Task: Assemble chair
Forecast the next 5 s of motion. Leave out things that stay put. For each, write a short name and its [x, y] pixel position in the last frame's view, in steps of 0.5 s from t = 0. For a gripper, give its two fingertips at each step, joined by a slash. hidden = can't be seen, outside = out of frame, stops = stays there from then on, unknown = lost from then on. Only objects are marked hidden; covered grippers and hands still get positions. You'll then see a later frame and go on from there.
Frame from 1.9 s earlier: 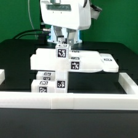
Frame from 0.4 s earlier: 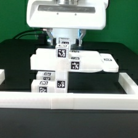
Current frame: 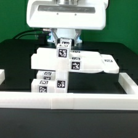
white chair assembly: [68, 67] [68, 67] [67, 67] [67, 67] [66, 67] stops
gripper: [60, 45]/[71, 45] [61, 45]/[71, 46] [60, 45]/[69, 46] [62, 45]/[69, 46] [62, 46]/[66, 47] [60, 45]/[70, 46] [54, 46]/[75, 47] [52, 46]/[76, 46] [56, 46]/[73, 46] [59, 46]/[70, 46] [60, 46]/[69, 46]

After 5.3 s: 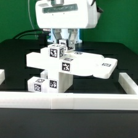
white cube nut: [67, 45] [68, 46] [68, 46] [68, 46] [68, 46] [69, 46] [70, 46] [71, 47] stops
gripper: [62, 46]/[69, 46] [63, 46]/[69, 47] [61, 46]/[79, 47] [58, 46]/[81, 46] [57, 47]/[81, 47] [64, 47]/[74, 47] [66, 47]/[75, 47] [68, 47]/[75, 47] [62, 46]/[84, 46] [60, 46]/[85, 46] [61, 45]/[86, 44]

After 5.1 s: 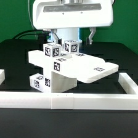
white cube nut: [71, 47] [71, 47] [71, 47] [72, 47] [72, 47] [72, 47] [72, 47] [73, 47] [74, 47] [76, 48] [77, 48]
gripper: [62, 46]/[87, 44] [63, 46]/[87, 44] [62, 47]/[82, 44] [66, 47]/[77, 45] [67, 47]/[77, 46] [66, 46]/[77, 46] [67, 46]/[77, 46] [68, 45]/[77, 46] [71, 46]/[78, 47] [74, 46]/[79, 47] [69, 45]/[86, 47]

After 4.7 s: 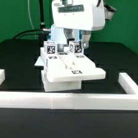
white cube nut: [77, 48] [77, 48] [77, 48] [77, 48] [77, 48] [77, 48] [77, 48] [78, 48] [79, 48] [81, 48] [83, 48]
gripper: [72, 45]/[83, 48] [67, 46]/[87, 47] [64, 47]/[89, 47] [64, 48]/[89, 47] [71, 47]/[82, 47] [71, 47]/[82, 47] [72, 47]/[82, 47] [73, 47]/[82, 48] [76, 47]/[82, 48] [79, 47]/[82, 48] [82, 47]/[82, 48]

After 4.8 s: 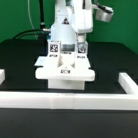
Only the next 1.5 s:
white cube nut: [82, 48] [83, 47] [85, 47] [86, 47]
gripper: [81, 47]/[82, 48] [85, 46]/[83, 48] [88, 46]/[82, 50] [89, 44]/[82, 48]

